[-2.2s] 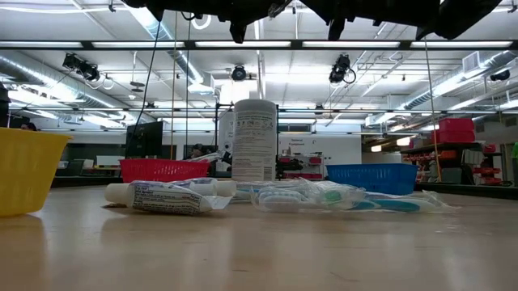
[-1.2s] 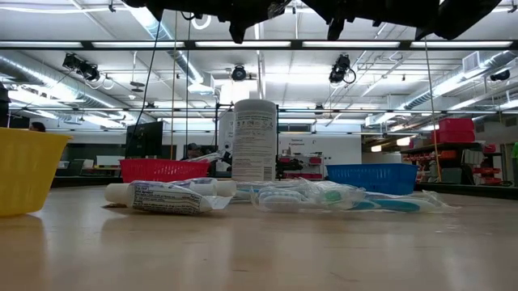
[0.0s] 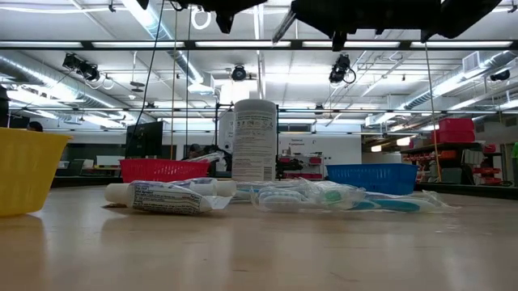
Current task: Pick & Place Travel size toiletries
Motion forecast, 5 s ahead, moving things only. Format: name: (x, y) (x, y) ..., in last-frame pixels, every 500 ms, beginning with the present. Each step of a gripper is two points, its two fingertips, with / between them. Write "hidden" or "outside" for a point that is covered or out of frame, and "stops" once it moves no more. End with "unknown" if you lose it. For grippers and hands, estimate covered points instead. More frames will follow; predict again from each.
small clear-wrapped packet: (284, 26) (302, 59) (327, 97) (357, 137) hidden hidden hidden hidden hidden hidden hidden
robot's right gripper: (293, 5)/(293, 10) (308, 33)/(308, 37) (323, 83)/(324, 85) (350, 121)/(352, 122) (362, 138)/(364, 138) (369, 158)/(371, 158) (371, 164)/(373, 163) (369, 164)/(375, 163) (367, 160)/(374, 159) (348, 121)/(350, 123) (333, 91)/(333, 92)

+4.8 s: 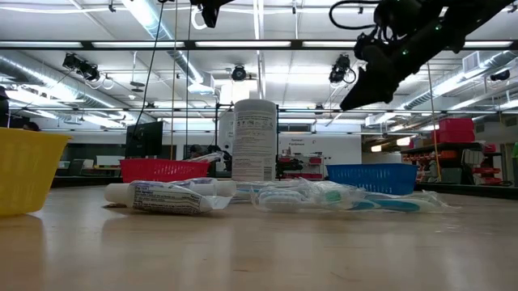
robot's right gripper: (340, 104)/(342, 106) (322, 59)/(322, 60) (324, 39)/(324, 40) (315, 68)/(315, 69) (304, 112)/(304, 112) (296, 142)/(300, 147) (293, 155)/(302, 162) (292, 168)/(299, 171) (288, 181)/(294, 181) stops

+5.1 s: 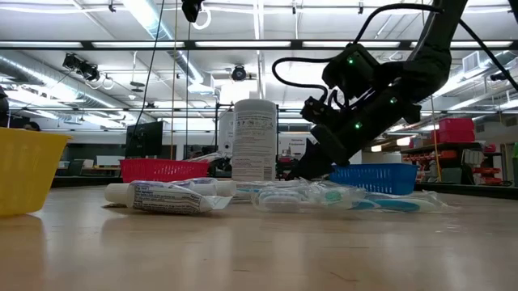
slim whitish packet: hidden hidden hidden hidden (264, 160) (281, 143) (315, 145) (348, 146) hidden hidden hidden
robot's right gripper: (287, 180)/(291, 180) (285, 189)/(290, 189) (288, 193)/(291, 192) (287, 191)/(288, 191) (280, 156)/(281, 158) (297, 138)/(298, 140) (334, 132)/(335, 133) (363, 141)/(365, 142) (371, 147)/(375, 146) (351, 134)/(357, 137) (335, 115)/(338, 119)

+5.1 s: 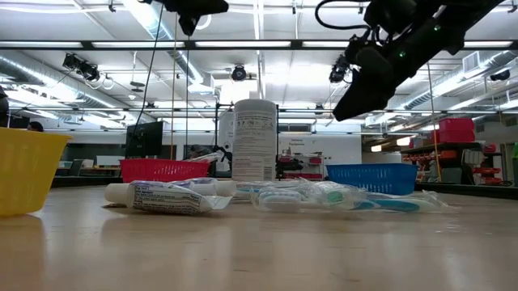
white travel toothpaste tube: (295, 189) (295, 189) (295, 189) (295, 189) (295, 189) (295, 189) (295, 189) (296, 191) (297, 192) (297, 190) (297, 178)
robot's left gripper: (228, 7)/(227, 6) (221, 22)/(221, 21) (222, 21)/(222, 20) stops
robot's right gripper: (334, 113)/(337, 117) (325, 96)/(327, 103) (319, 97)/(318, 105) (311, 108)/(310, 117) (303, 88)/(301, 98) (304, 122)/(302, 129) (309, 175)/(307, 176) (313, 191)/(310, 190) (312, 191)/(311, 190) (313, 191)/(312, 190) (303, 178)/(301, 179)

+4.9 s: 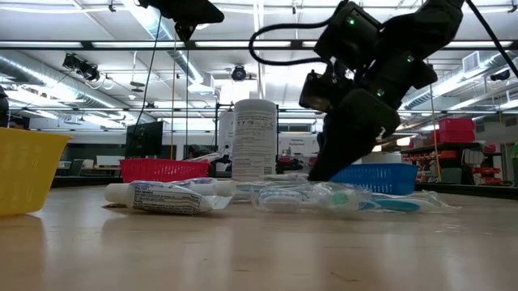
white travel toothpaste tube: (297, 183) (296, 160) (298, 123) (359, 76) (503, 44) hidden hidden hidden hidden hidden hidden
robot's left gripper: (223, 18)/(223, 17) (223, 19)/(223, 17) (223, 19)/(223, 18) (224, 17)/(224, 17) (224, 16)/(224, 16) (224, 16)/(224, 15) (224, 16)/(224, 15) (224, 16)/(224, 15) (222, 14)/(222, 13) (216, 20)/(215, 19) (210, 13)/(210, 12)
robot's right gripper: (308, 184)/(307, 185) (297, 158)/(295, 158) (292, 127)/(290, 128) (350, 60)/(344, 65) outside outside outside/(465, 96) (350, 72)/(339, 79) (293, 44)/(292, 50) (297, 69)/(296, 75) (297, 70)/(297, 77)

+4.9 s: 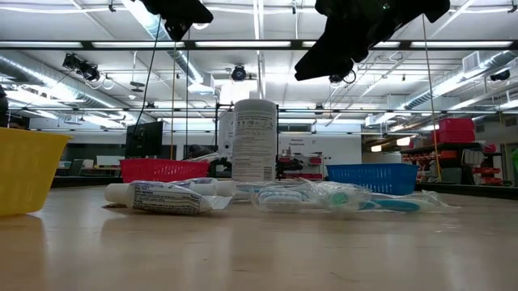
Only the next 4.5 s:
robot's left gripper: (211, 18)/(211, 17) (211, 15)/(210, 15) (212, 65)/(212, 64) (223, 103)/(224, 103) (232, 127)/(232, 126) (235, 122)/(237, 121) (235, 123)/(237, 118) (235, 124)/(238, 118) (259, 160)/(262, 160) (252, 177)/(254, 178)
robot's right gripper: (297, 70)/(297, 77) (297, 71)/(297, 76) (297, 71)/(297, 75) (297, 73)/(297, 77) (299, 77)/(299, 80) (300, 78)/(300, 81) (303, 81)/(302, 84) (308, 89)/(308, 91) stops

